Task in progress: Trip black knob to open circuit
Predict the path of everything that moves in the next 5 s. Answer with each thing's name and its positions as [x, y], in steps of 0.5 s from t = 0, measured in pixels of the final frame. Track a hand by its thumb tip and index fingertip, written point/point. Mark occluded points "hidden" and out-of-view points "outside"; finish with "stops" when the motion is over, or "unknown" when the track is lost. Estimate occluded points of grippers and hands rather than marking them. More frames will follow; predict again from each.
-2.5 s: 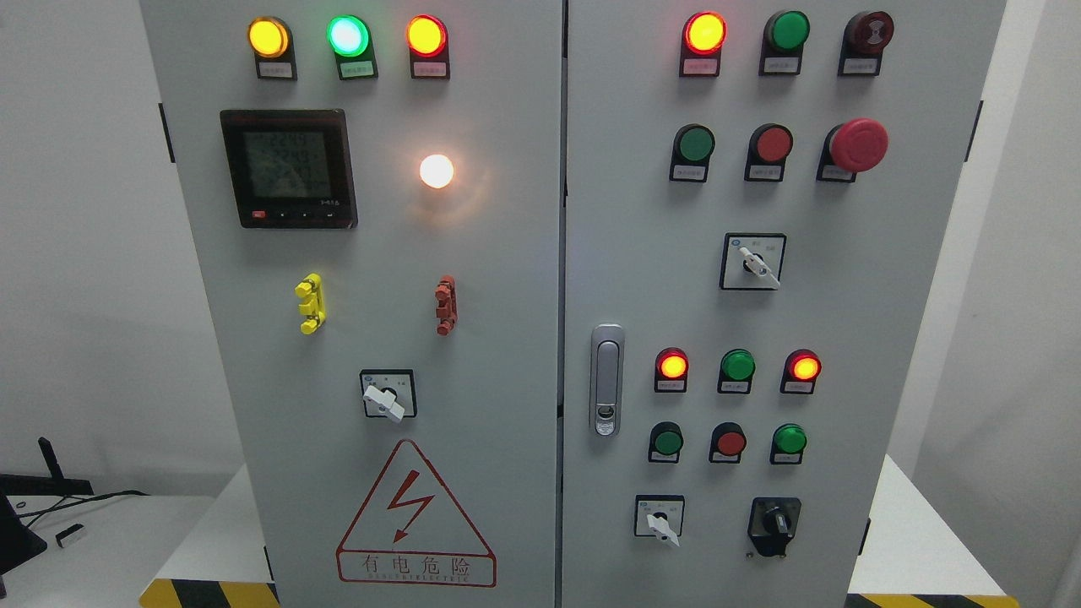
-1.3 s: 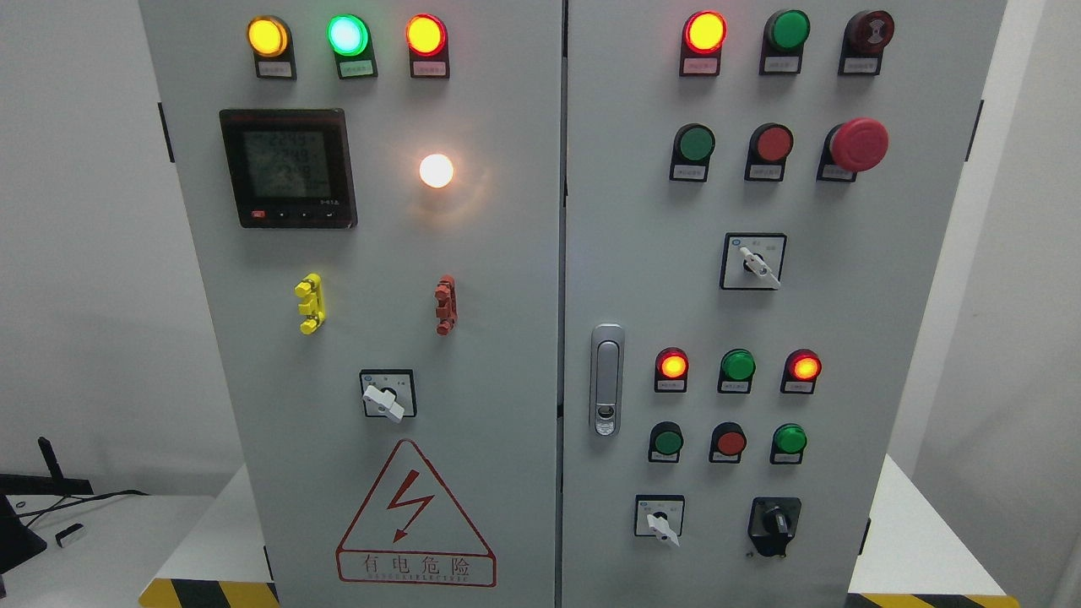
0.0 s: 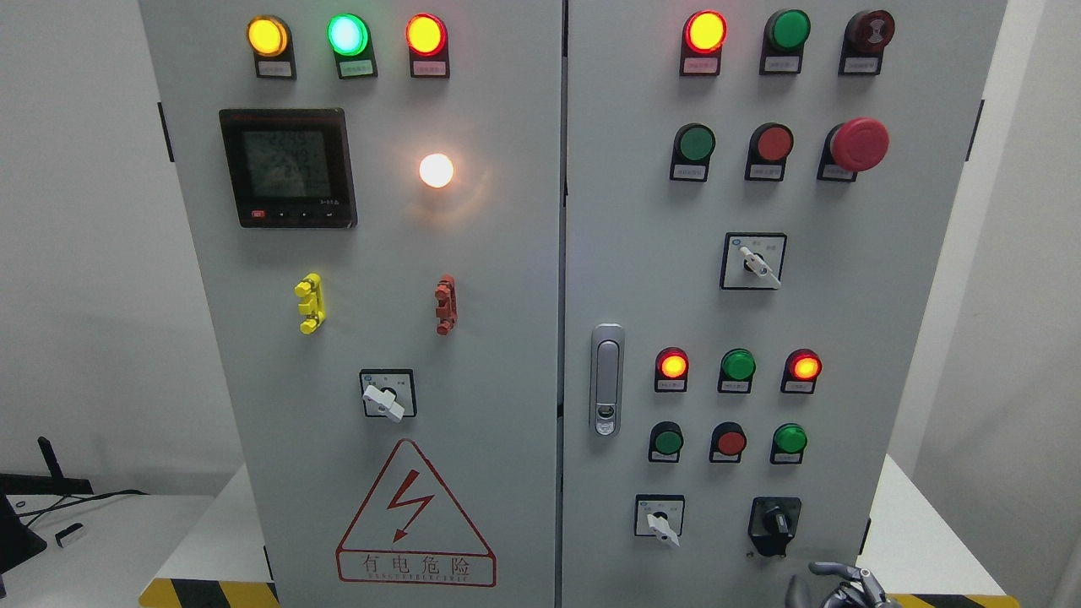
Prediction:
five-fingered robot hand: [796, 579]/[811, 567] [787, 566]/[802, 556] [781, 560]/[795, 552] [779, 559]/[794, 549] [778, 557]/[794, 546] [777, 552]/[792, 542] [775, 551]/[791, 541] [772, 549]/[789, 541] [769, 549]/[785, 540] [764, 549]/[780, 540] [755, 547]/[772, 538]

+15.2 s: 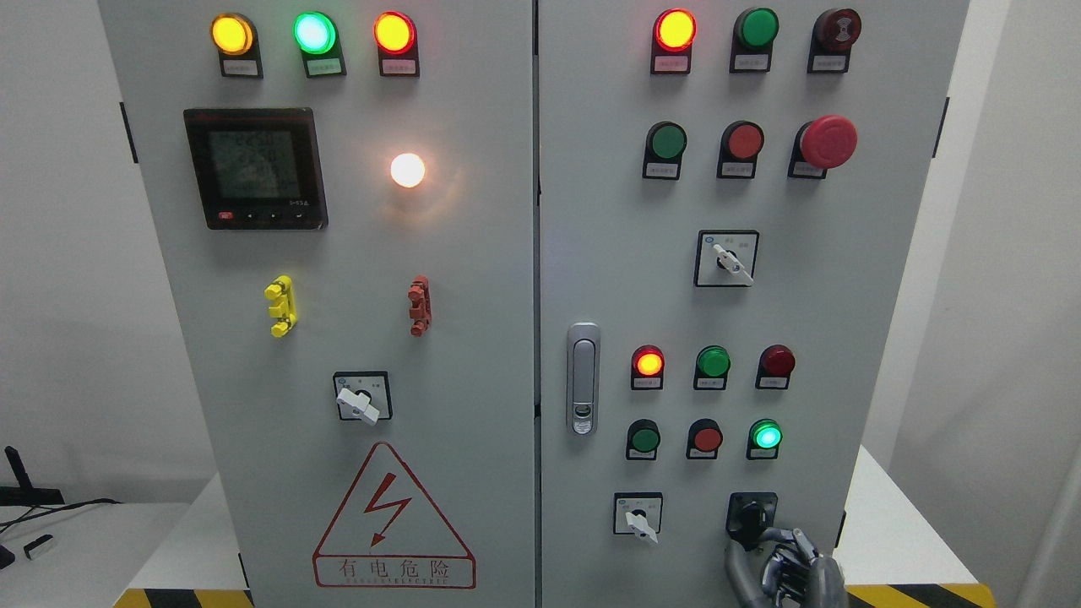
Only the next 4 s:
five-fingered robot hand: [735, 544]/[762, 535] [738, 543]/[764, 535] [743, 542]/[766, 535] [750, 542]/[771, 536] [756, 542]/[776, 537] [760, 542]/[778, 537] [765, 558]/[785, 547] [779, 588]/[801, 569] outside

